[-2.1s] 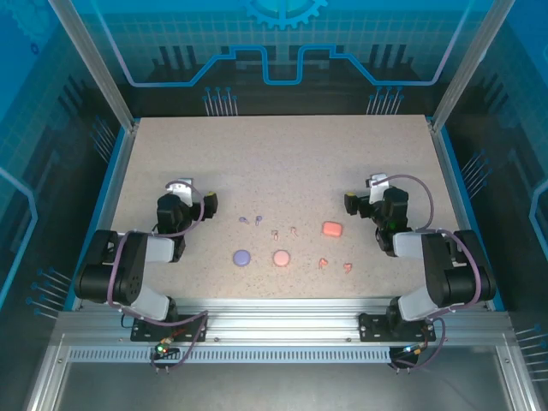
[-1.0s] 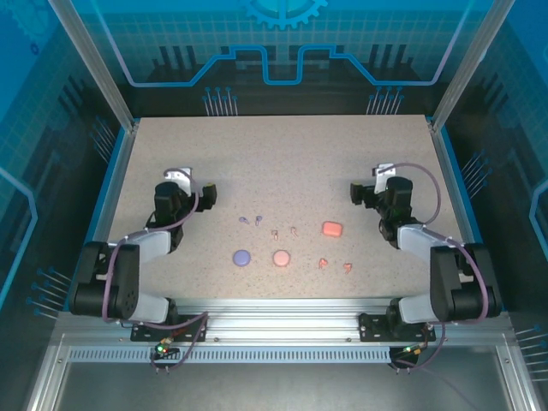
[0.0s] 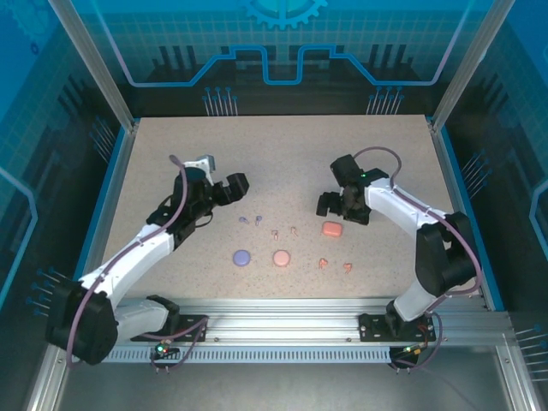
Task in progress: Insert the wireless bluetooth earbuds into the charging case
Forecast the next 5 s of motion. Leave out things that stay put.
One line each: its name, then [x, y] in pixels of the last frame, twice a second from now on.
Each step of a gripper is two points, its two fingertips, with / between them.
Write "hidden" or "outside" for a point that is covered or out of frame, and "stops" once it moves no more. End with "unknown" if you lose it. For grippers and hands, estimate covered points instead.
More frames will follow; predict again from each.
coral pink charging case: [332, 229] [332, 229] [332, 229] [332, 229] [332, 229] [332, 229] [332, 229] [328, 218] [323, 201] [319, 196] [316, 195]
robot's left gripper: [218, 186]/[243, 179] [246, 200]/[271, 190] [241, 201]/[264, 187] [241, 200]/[265, 187] [245, 196]/[269, 184] [246, 196]/[270, 184] [247, 196]/[270, 184] [255, 196]/[278, 184] [278, 198]/[295, 190] [296, 204]/[308, 199] [308, 194]/[316, 190]
robot's right gripper: [324, 213]/[352, 219] [322, 226]/[350, 231] [323, 228]/[348, 232] [322, 226]/[344, 230] [322, 225]/[342, 230] [321, 226]/[343, 231] [322, 226]/[343, 231] [323, 227]/[339, 231] [315, 197]/[328, 206] [309, 187]/[319, 200] [310, 185]/[319, 198]

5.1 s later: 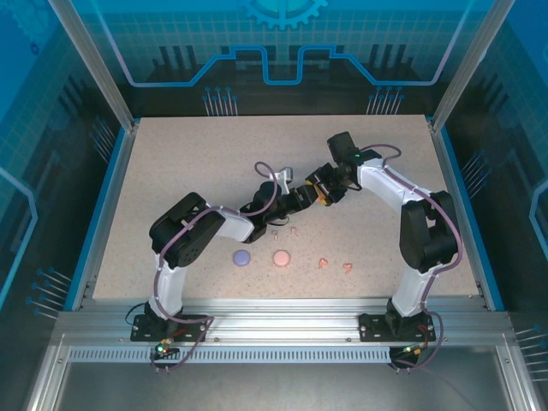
coral pink charging case: [315, 194] [315, 194] [314, 194] [302, 185] [301, 187] [302, 187] [303, 186] stops
robot's left gripper: [310, 194]/[318, 190] [313, 193]/[316, 191] [312, 195]/[315, 193] [295, 184]/[297, 183] [300, 189]/[302, 188] [300, 186]/[302, 186] [301, 186]/[303, 186] [302, 185]/[304, 185] [305, 187]/[307, 186] stops
robot's right gripper: [310, 186]/[319, 198] [310, 186]/[319, 198] [322, 169]/[337, 192] [330, 187]/[347, 199] [309, 189]/[325, 191] [307, 192]/[321, 195] [316, 193]/[329, 198] [316, 190]/[325, 193] [312, 188]/[319, 190] [311, 188]/[315, 190] [312, 188]/[312, 188]

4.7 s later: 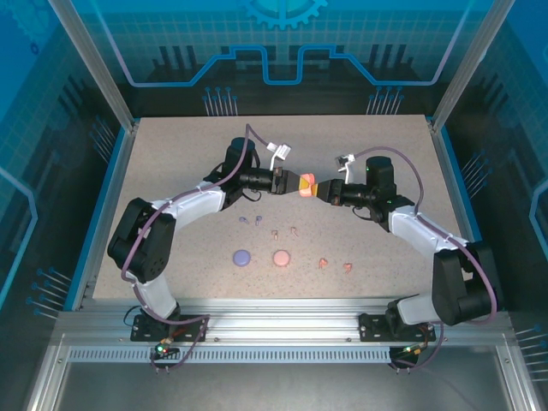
coral pink charging case: [307, 185] [306, 185] [305, 184] [303, 184] [299, 182] [299, 182] [297, 182] [293, 182] [289, 182] [273, 169] [251, 150]
robot's left gripper: [306, 186]/[307, 186] [301, 181]/[309, 181] [293, 155]/[301, 160] [289, 180]/[295, 182] [296, 186]/[299, 187] [296, 186]/[299, 187] [295, 186]/[297, 186] [292, 186]/[294, 186] [283, 179]/[286, 182] [269, 168]/[273, 172] [251, 154]/[256, 157]
robot's right gripper: [311, 189]/[312, 190] [314, 184]/[314, 184] [318, 179]/[318, 179] [310, 187]/[310, 187] [305, 183]/[305, 183] [305, 184]/[305, 184] [305, 184]/[305, 183] [311, 176]/[322, 173] [327, 212]/[342, 215] [327, 238]/[344, 244] [324, 250]/[341, 256]

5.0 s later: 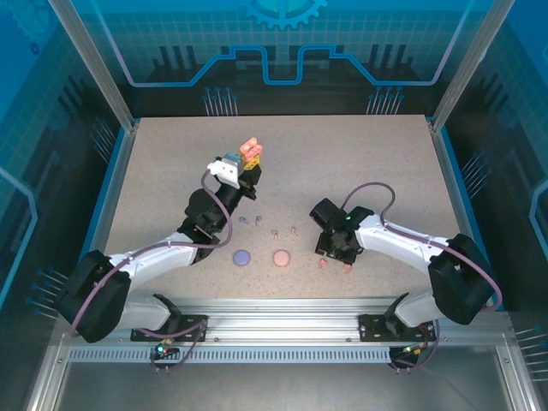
coral pink charging case: [251, 150] [247, 143] [246, 140] [247, 140] [249, 141] [251, 143] [255, 141] [261, 138] [275, 133] [283, 133] [283, 132]
robot's left gripper: [250, 154]/[256, 156] [243, 143]/[249, 145] [246, 144]/[252, 146] [247, 144]/[252, 146] [248, 145]/[254, 147] [251, 146]/[256, 149] [254, 145]/[259, 148] [259, 142]/[264, 145] [277, 139]/[282, 143] [281, 135]/[286, 140] [281, 135]/[286, 139]
robot's right gripper: [324, 250]/[341, 257] [318, 255]/[334, 261] [318, 255]/[331, 261] [317, 258]/[329, 264] [317, 258]/[327, 262] [319, 259]/[326, 261] [320, 227]/[326, 229] [313, 162]/[320, 161] [295, 127]/[301, 126] [285, 122]/[291, 121] [286, 120]/[290, 119]

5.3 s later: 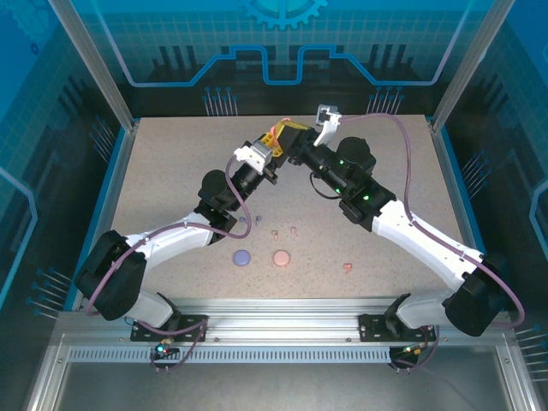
coral pink charging case: [283, 132] [283, 132] [283, 133] [284, 132] [284, 131] [283, 130] [282, 129] [271, 130] [262, 134] stops
coral pink earbud: hidden hidden hidden hidden hidden hidden [278, 135] [269, 137] [259, 140] stops
robot's left gripper: [281, 135]/[286, 139] [281, 136]/[287, 140] [281, 136]/[287, 140] [282, 136]/[287, 140] [282, 135]/[287, 139] [281, 134]/[286, 138] [281, 135]/[286, 139] [269, 133]/[275, 137] [261, 139]/[267, 142] stops
robot's right gripper: [280, 124]/[285, 124] [281, 127]/[285, 127] [282, 128]/[286, 128] [283, 130]/[287, 130] [282, 130]/[287, 130] [279, 129]/[287, 129] [277, 128]/[293, 128] [338, 152]/[358, 161] [345, 232]/[363, 242] [347, 262]/[363, 269] [341, 264]/[357, 270]

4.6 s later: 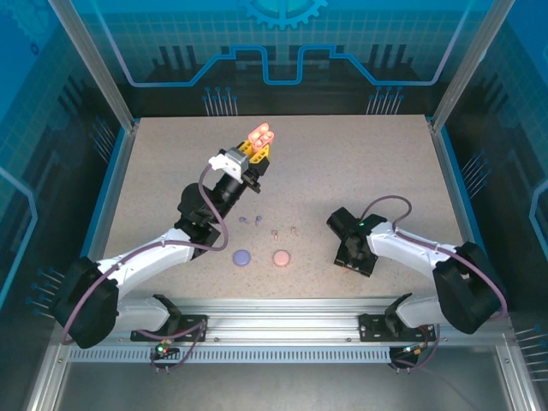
coral pink charging case: [260, 136] [260, 136] [260, 136] [262, 137] [262, 137] [262, 137] [263, 138] [267, 138] [270, 138] stops
coral pink earbud: [258, 143] [258, 143] [258, 143] [259, 144] [259, 144] [260, 144] [260, 145] [264, 144] [267, 144] stops
robot's left gripper: [260, 141]/[266, 145] [260, 141]/[266, 145] [260, 141]/[266, 145] [261, 142]/[267, 146] [261, 142]/[267, 146] [261, 142]/[267, 146] [262, 142]/[268, 146] [269, 144]/[274, 147] [272, 142]/[278, 146] stops
robot's right gripper: [345, 263]/[360, 270] [341, 263]/[356, 269] [342, 261]/[355, 266] [343, 263]/[353, 267] [343, 263]/[351, 265] [344, 241]/[352, 244] [332, 160]/[341, 161] [309, 112]/[317, 110] [288, 112]/[295, 108] [277, 119]/[283, 114] [276, 127]/[282, 122]

